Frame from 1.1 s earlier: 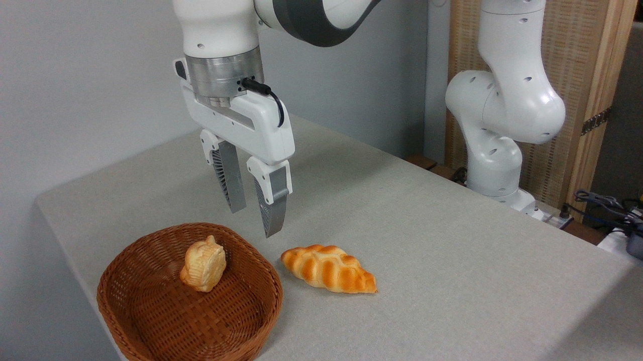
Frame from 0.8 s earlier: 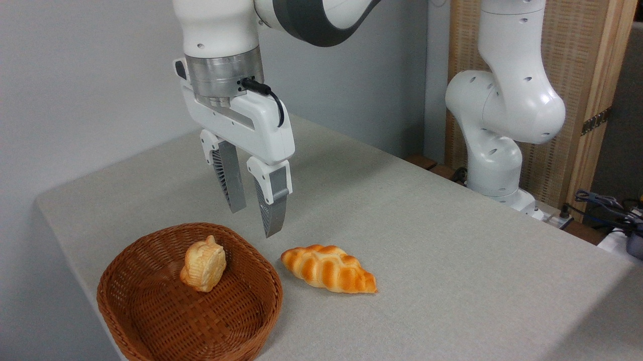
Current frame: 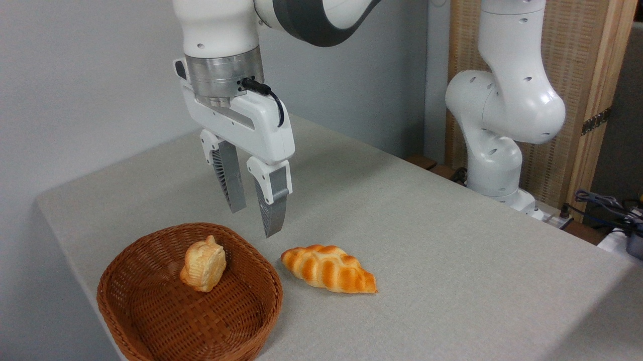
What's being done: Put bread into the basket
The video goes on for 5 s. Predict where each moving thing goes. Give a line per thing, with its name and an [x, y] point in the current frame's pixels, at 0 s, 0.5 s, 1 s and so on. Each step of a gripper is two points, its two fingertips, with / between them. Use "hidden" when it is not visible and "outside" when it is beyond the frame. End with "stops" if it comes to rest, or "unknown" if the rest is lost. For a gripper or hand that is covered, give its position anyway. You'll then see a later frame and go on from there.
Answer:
robot gripper: [272, 235]/[238, 211] [272, 235]/[238, 211] [272, 235]/[238, 211] [273, 234]/[239, 210] [294, 241]/[267, 213] [306, 254]/[297, 219] [313, 267]/[322, 227] [319, 280]/[331, 239] [325, 289]/[336, 247] [327, 293]/[340, 252] [327, 291]/[339, 255]

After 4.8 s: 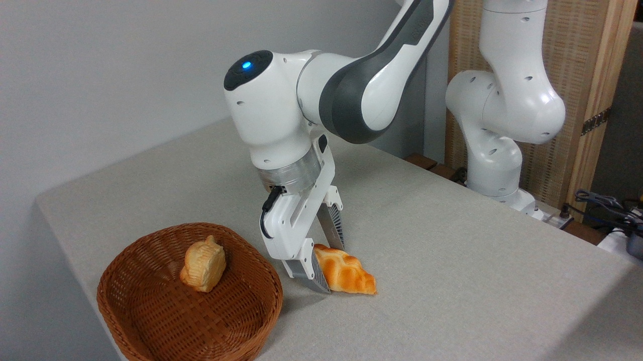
long golden croissant bread: [330, 269] [330, 270] [330, 267] [315, 243] [270, 242] [224, 246] [195, 263] [187, 268] [190, 277] [196, 294] [201, 310]
robot gripper: [327, 293]/[340, 252] [327, 288]/[338, 259] [327, 278]/[336, 255] [311, 251]/[323, 229] [273, 250]/[277, 229] [234, 255]/[233, 234] [208, 274]/[206, 251] [199, 279]/[198, 256] [209, 267]/[200, 243] [226, 249]/[205, 221] [243, 230]/[209, 199]

